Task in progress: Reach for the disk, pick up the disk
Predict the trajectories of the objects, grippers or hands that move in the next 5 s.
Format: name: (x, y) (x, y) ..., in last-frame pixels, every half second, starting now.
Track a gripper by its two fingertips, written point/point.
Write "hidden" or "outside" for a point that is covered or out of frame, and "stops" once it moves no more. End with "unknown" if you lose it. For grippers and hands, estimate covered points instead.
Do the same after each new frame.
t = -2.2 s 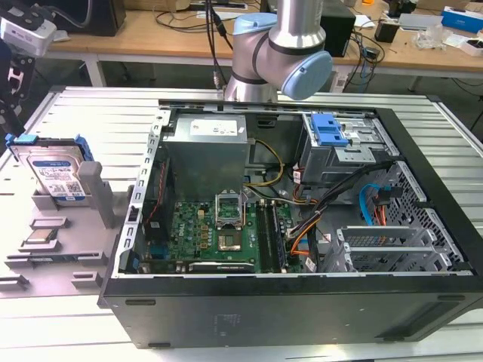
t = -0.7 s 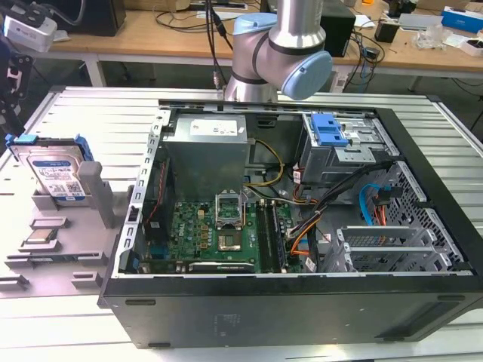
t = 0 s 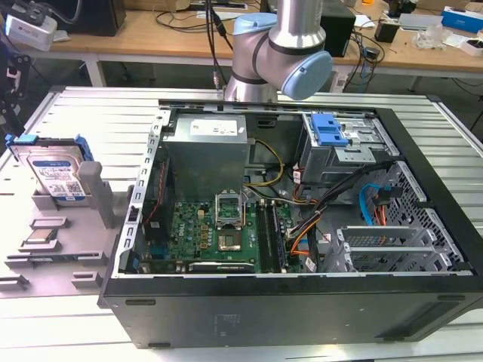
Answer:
black two-finger gripper: (20, 134)/(0, 143) (20, 134)/(0, 143) (20, 134)/(0, 143) (20, 134)/(0, 144) (20, 133)/(0, 145) (19, 133)/(0, 145) (19, 132)/(0, 145) (19, 132)/(0, 146) (20, 130)/(3, 145) (22, 126)/(7, 143) (24, 123)/(10, 139)

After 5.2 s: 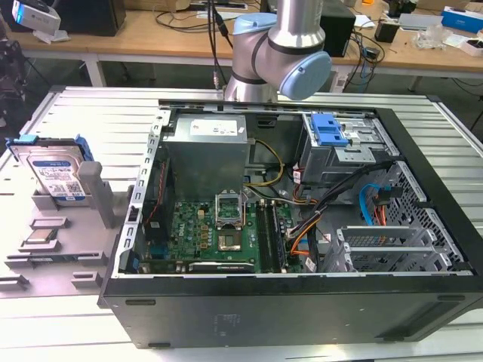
black two-finger gripper: (25, 121)/(11, 138) (26, 123)/(12, 140) (28, 125)/(14, 142) (30, 127)/(16, 144) (31, 128)/(18, 146) (33, 130)/(20, 148) (35, 133)/(23, 150) (38, 135)/(26, 153) (40, 137)/(28, 155) stops

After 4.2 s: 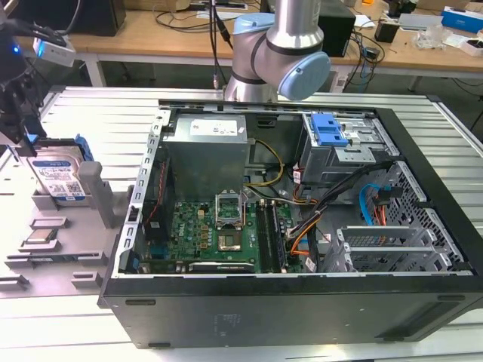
black two-finger gripper: (41, 138)/(29, 156) (41, 139)/(30, 157) (42, 140)/(31, 158) (42, 141)/(31, 159) (42, 141)/(32, 160) (43, 143)/(33, 161) (44, 144)/(34, 163) (44, 146)/(35, 164) (45, 147)/(36, 166) stops

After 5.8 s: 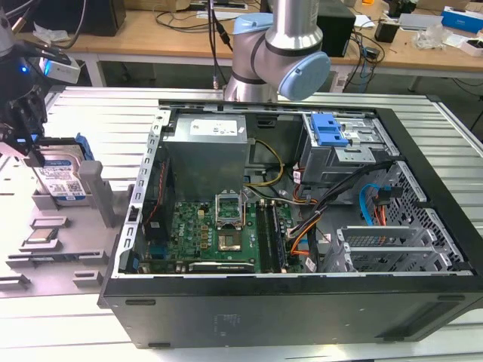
hard disk in blue caddy: (54, 169) (54, 169) (53, 168) (53, 166) (52, 164) (52, 162) (51, 159) (50, 156) (49, 154) (48, 150) (47, 146)
black two-finger gripper: (41, 157)/(38, 167) (41, 157)/(38, 167) (41, 156)/(37, 166) (40, 154)/(36, 164) (39, 152)/(35, 162) (37, 149)/(34, 159) (36, 146)/(32, 156) (35, 143)/(31, 153) (33, 141)/(30, 150) (32, 137)/(28, 147) (29, 133)/(26, 142)

